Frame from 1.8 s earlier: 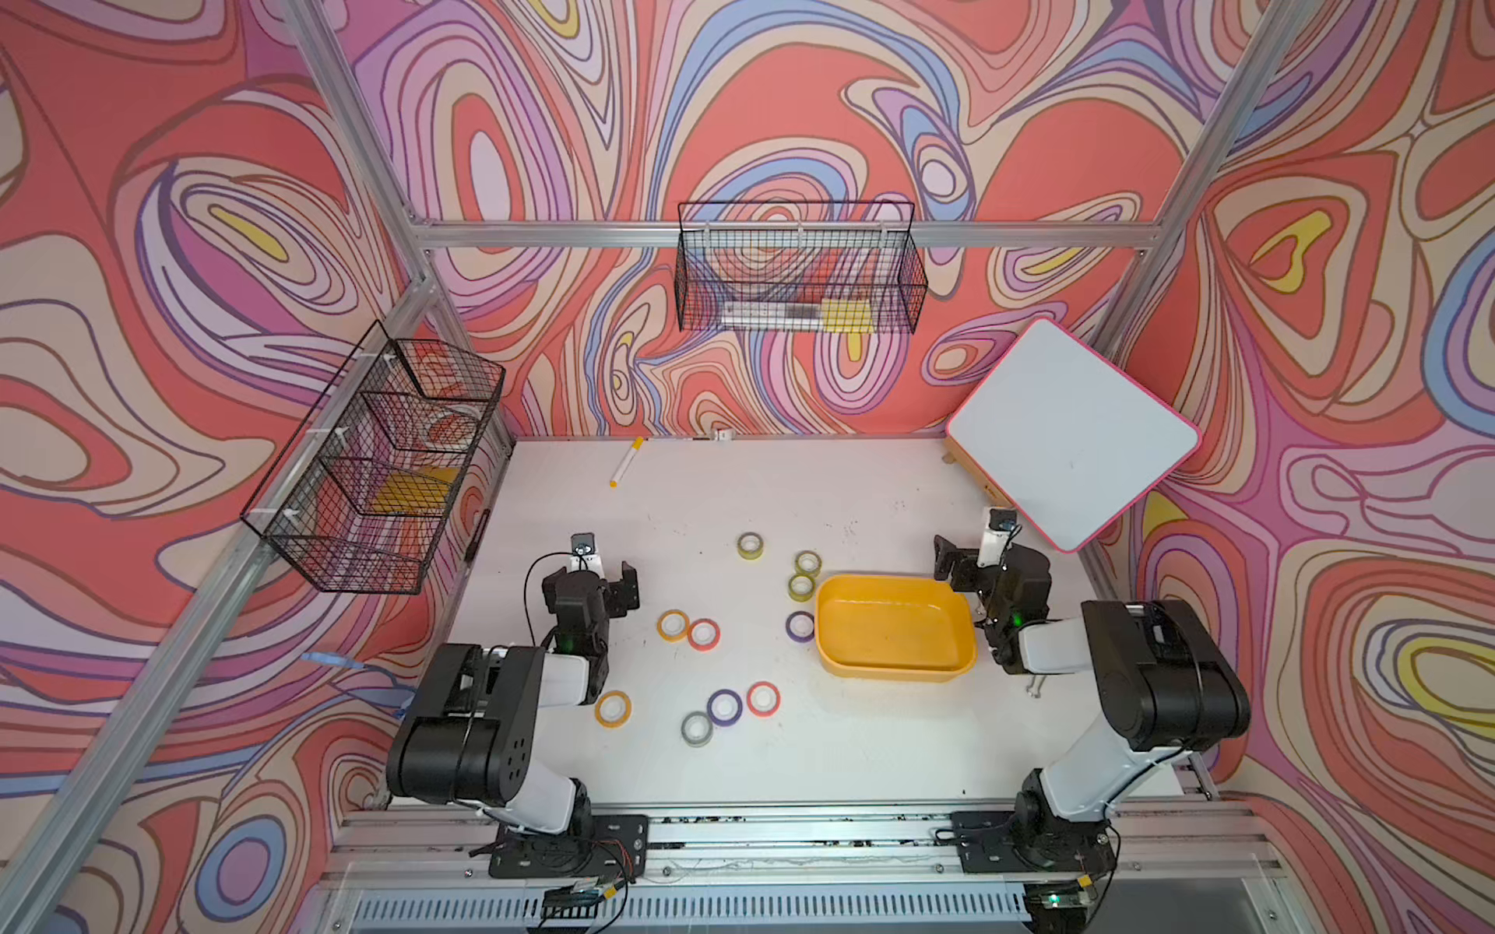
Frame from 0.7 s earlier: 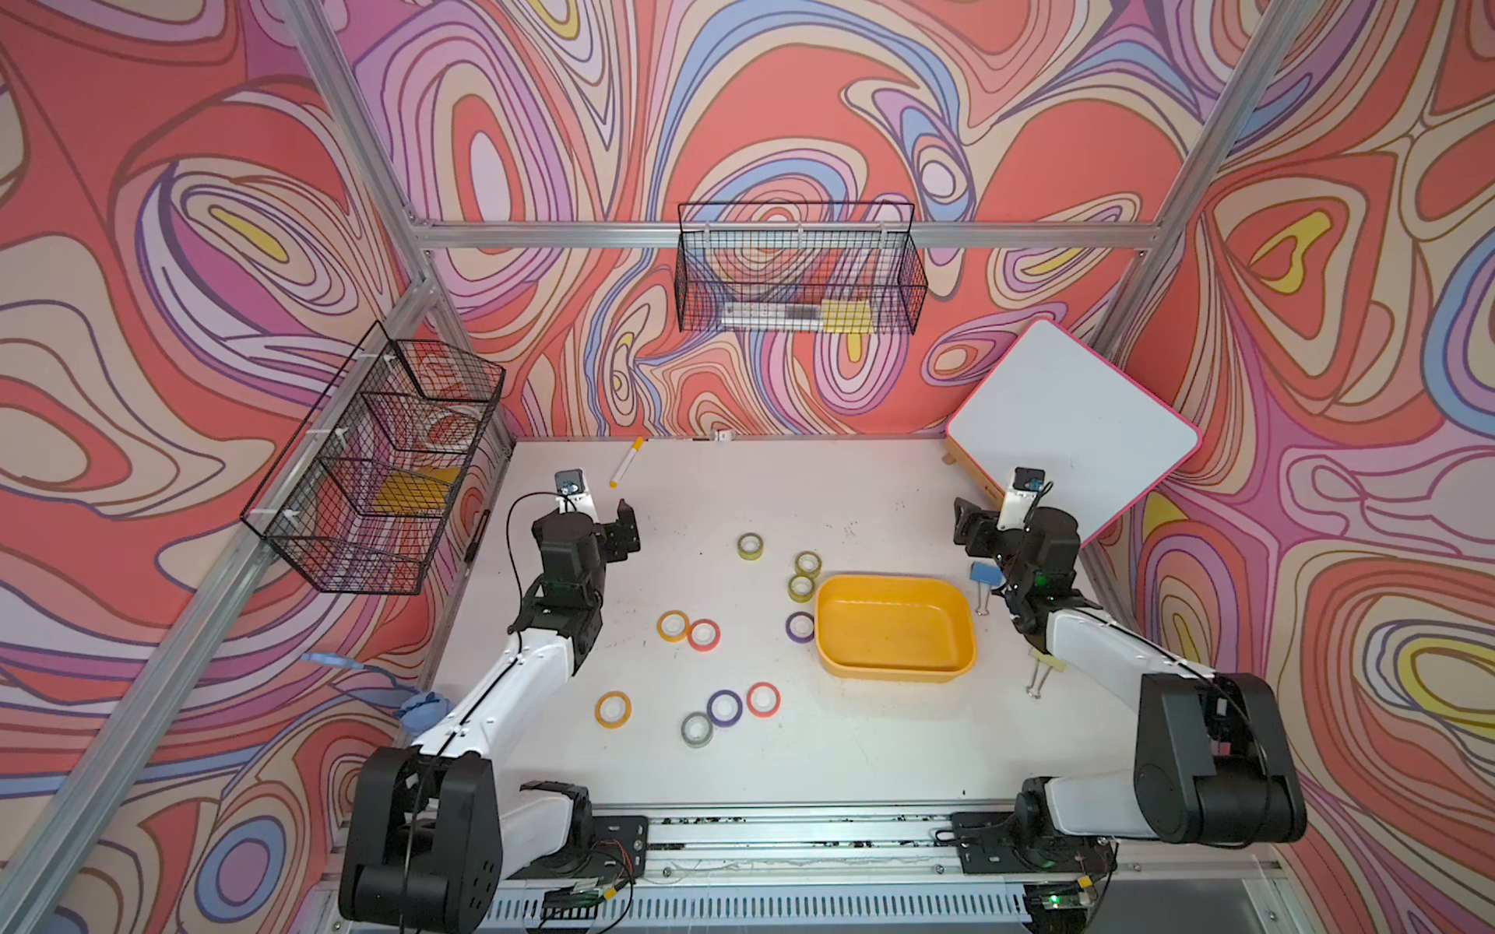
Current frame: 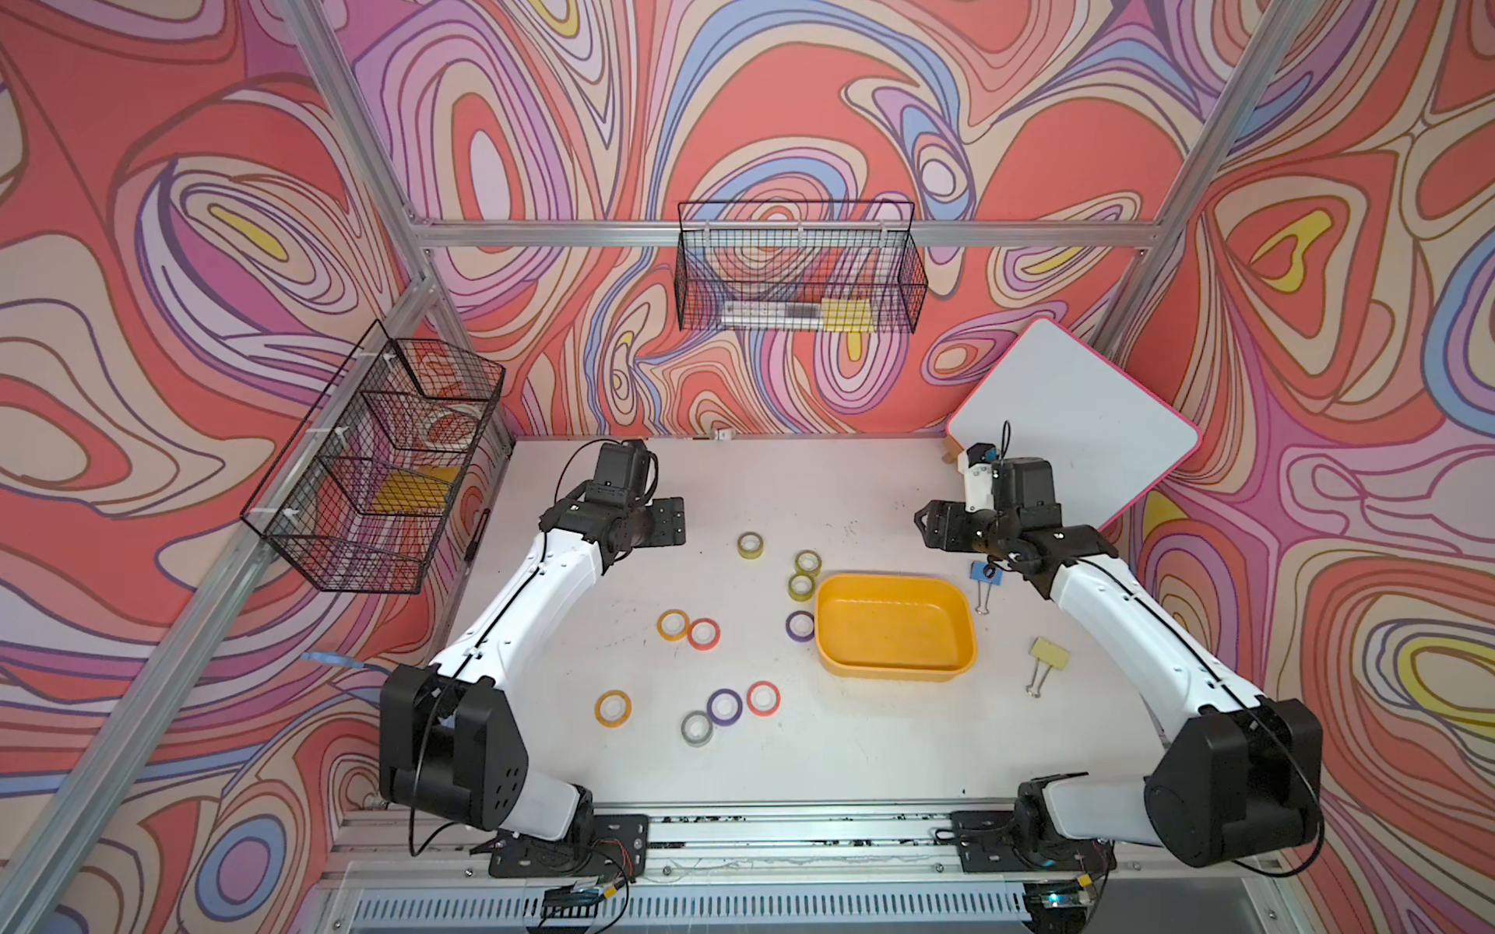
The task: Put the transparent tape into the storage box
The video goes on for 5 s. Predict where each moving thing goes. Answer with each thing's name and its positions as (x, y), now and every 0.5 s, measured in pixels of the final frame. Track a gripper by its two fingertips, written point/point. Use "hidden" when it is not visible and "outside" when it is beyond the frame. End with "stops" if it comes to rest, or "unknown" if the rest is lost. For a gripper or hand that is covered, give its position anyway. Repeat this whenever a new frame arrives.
robot's left gripper: (633, 523)/(680, 521) (682, 518)/(726, 520) (725, 533)/(764, 537) (729, 538)/(761, 541) (734, 542)/(769, 546) stops
robot's right gripper: (919, 518)/(960, 521) (915, 563)/(953, 566) (913, 567)/(952, 572) (914, 572)/(952, 579) (922, 597)/(960, 603) (949, 619)/(977, 627) (959, 627)/(972, 631) (958, 628)/(962, 629) (958, 626)/(961, 627) (959, 609)/(962, 609) (962, 614)/(965, 615)

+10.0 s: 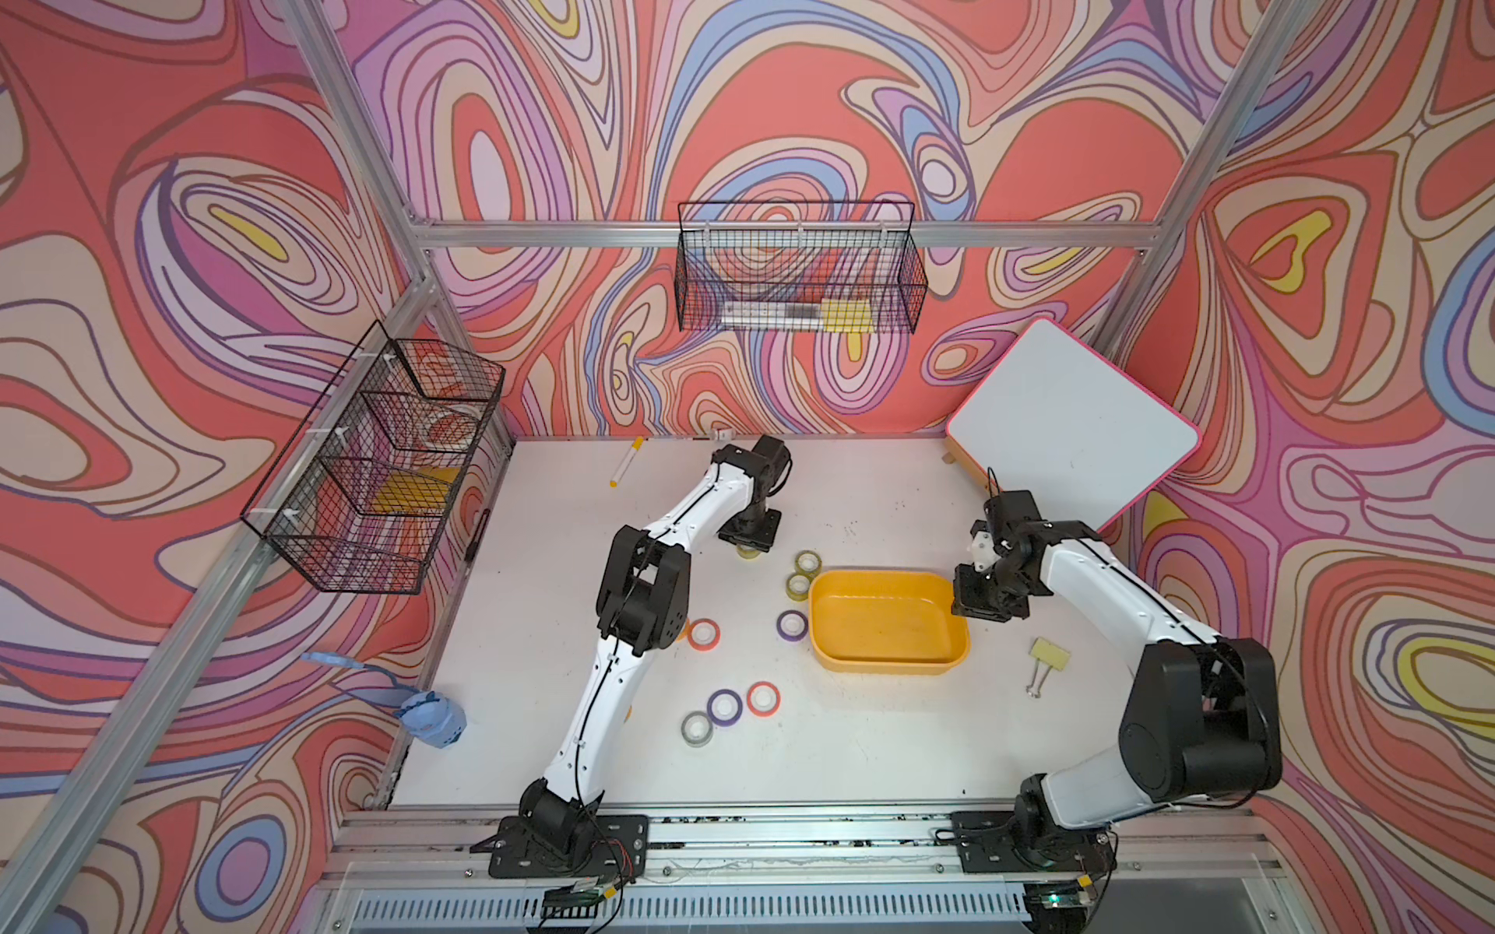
yellowish transparent tape roll: (750, 544) (751, 534) (752, 528) hidden hidden hidden hidden hidden hidden (829, 605) (829, 605)
robot's left gripper: (740, 543)/(762, 549) (739, 541)/(761, 547) (756, 526)/(781, 535) (811, 575)/(836, 591) (828, 591)/(852, 607) (828, 597)/(853, 613) (830, 596)/(855, 611) (820, 597)/(851, 617) (827, 549)/(871, 573) (728, 554)/(776, 568) (653, 615)/(695, 613)
robot's right gripper: (956, 611)/(969, 613) (956, 611)/(969, 614) (963, 606)/(976, 609) (966, 604)/(978, 607) (965, 603)/(977, 607) (965, 604)/(977, 607) (965, 602)/(977, 606) (964, 602)/(977, 606) (962, 602)/(976, 606) (939, 591)/(955, 594) (888, 589)/(904, 589)

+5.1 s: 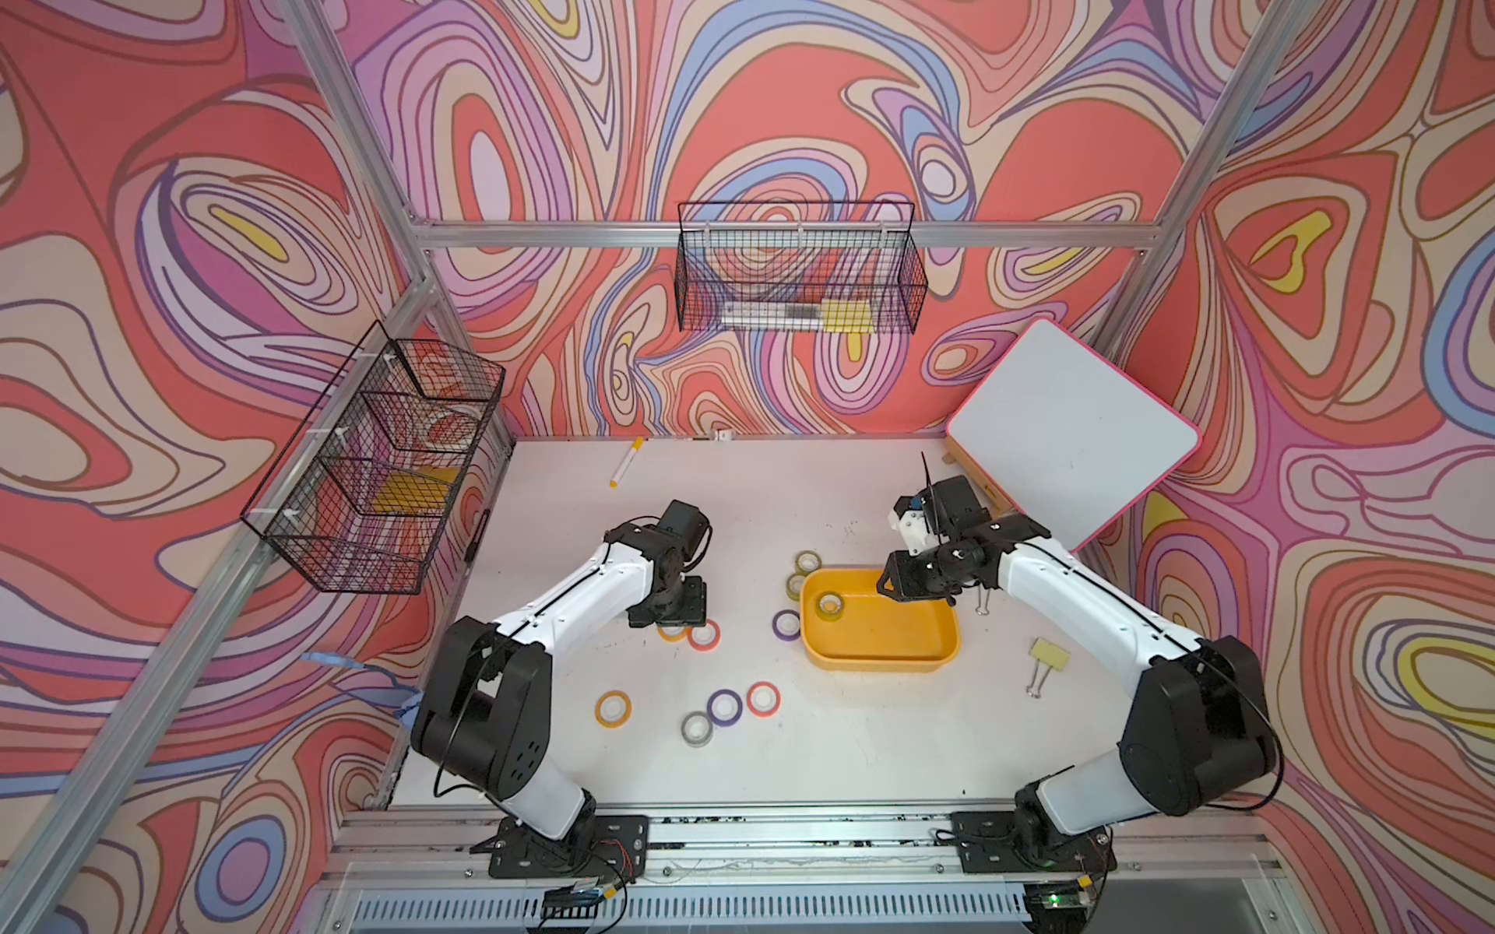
orange tape roll: (673, 623) (673, 623) (673, 623) (673, 623) (671, 623) (670, 623) (671, 624) (674, 625) (716, 594) (797, 582) (843, 597)
robot's left gripper: (654, 619)/(694, 618) (644, 637)/(684, 634) (642, 639)/(681, 636) (643, 633)/(674, 629) (647, 629)/(674, 622) (653, 625)/(670, 622) (660, 623)/(671, 622) (662, 624)/(671, 623) (698, 584)/(707, 584) (787, 572)/(795, 574) (838, 596)/(846, 599)
robot's right gripper: (881, 588)/(897, 588) (881, 591)/(897, 591) (884, 590)/(900, 590) (885, 592)/(899, 593) (897, 595)/(909, 596) (950, 602)/(963, 605) stops

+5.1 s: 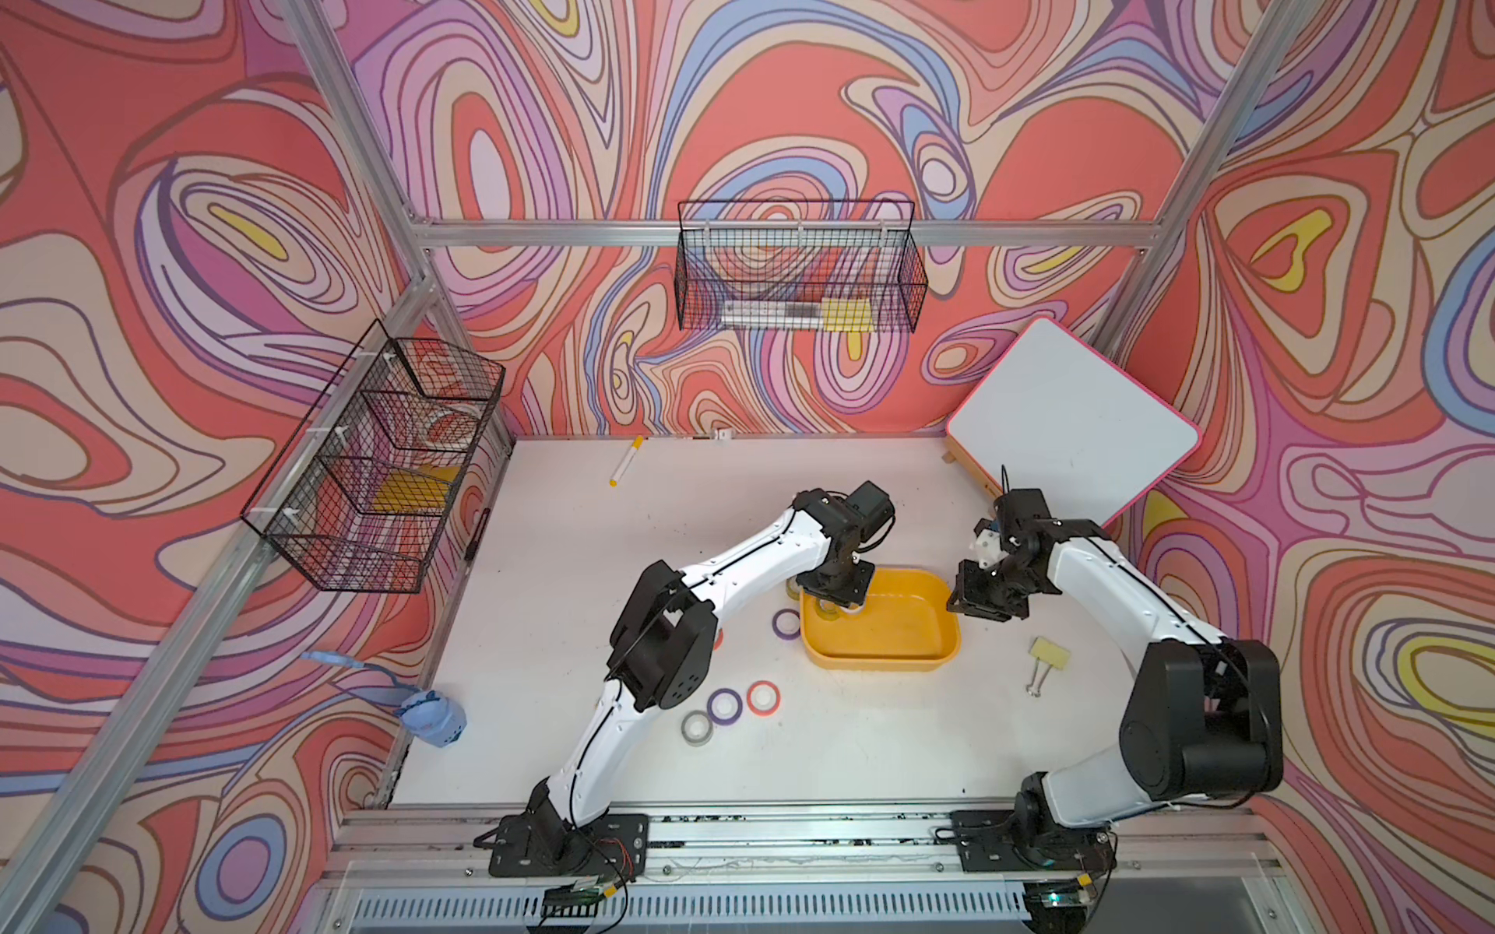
robot's left gripper: (838, 600)/(846, 602) (846, 606)/(855, 609) (854, 609)/(863, 612) (855, 603)/(865, 606) (852, 603)/(863, 607) (846, 593)/(869, 602) (831, 576)/(833, 577) (716, 613)/(725, 615) (707, 635)/(724, 636) stops

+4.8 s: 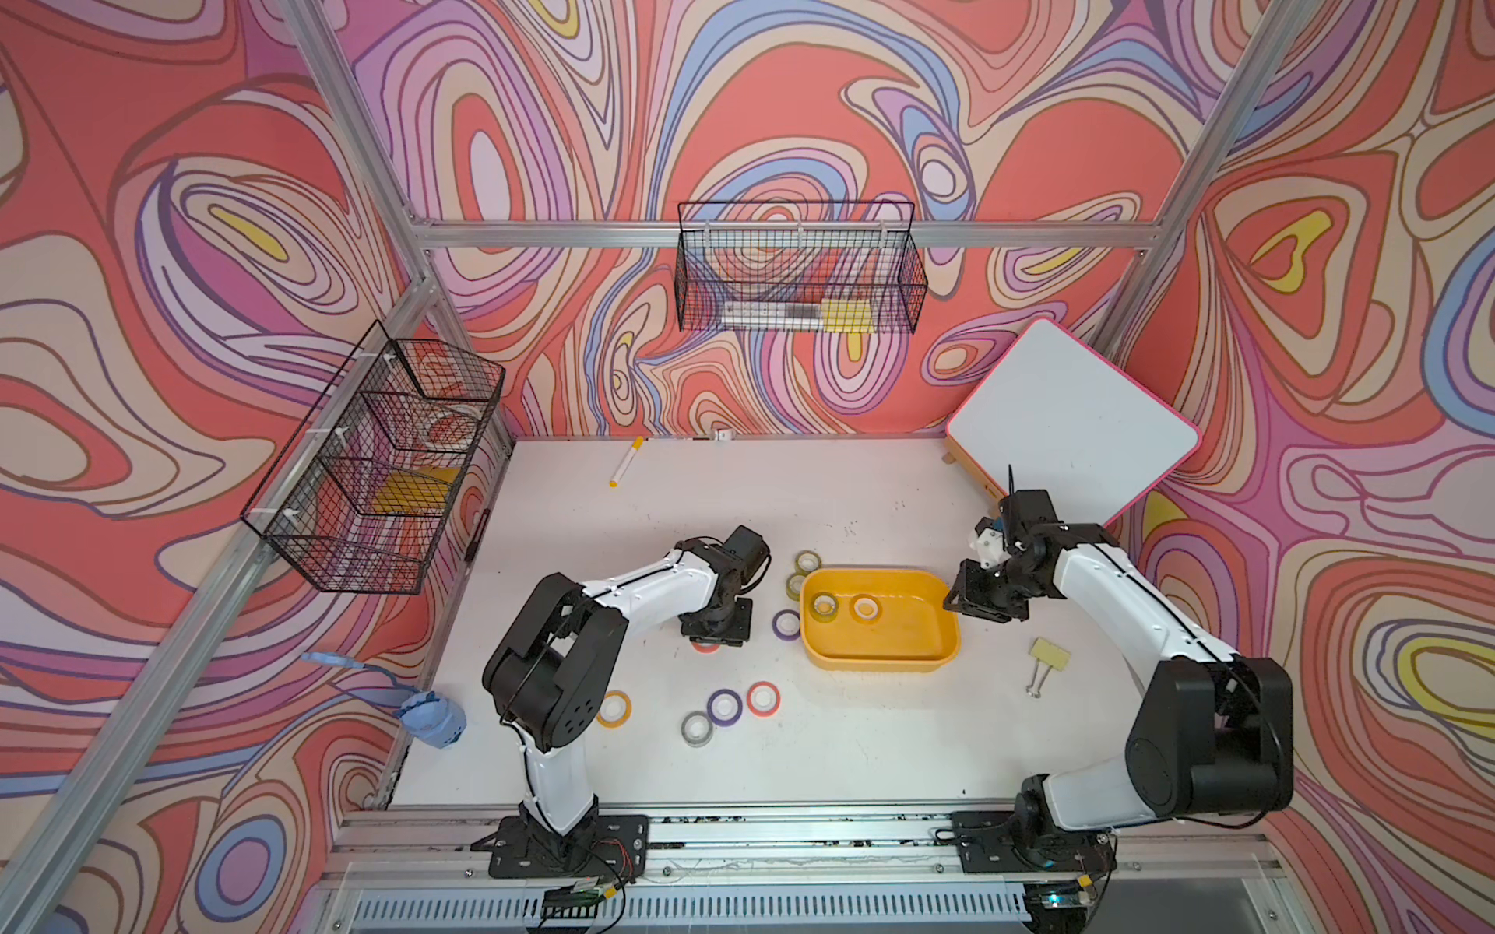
red tape roll: (705, 635) (708, 635) (708, 641) (710, 657) (713, 675) (713, 675) (713, 675) (713, 675) (713, 675) (725, 637) (738, 598)
robot's left gripper: (711, 637)/(731, 639) (713, 636)/(730, 637) (716, 637)/(726, 638) (733, 617)/(740, 618) (708, 638)/(729, 641) (686, 678)/(713, 681) (691, 679)/(711, 680) (694, 678)/(709, 678) (696, 677)/(705, 677) (710, 641)/(719, 641) (723, 597)/(732, 597)

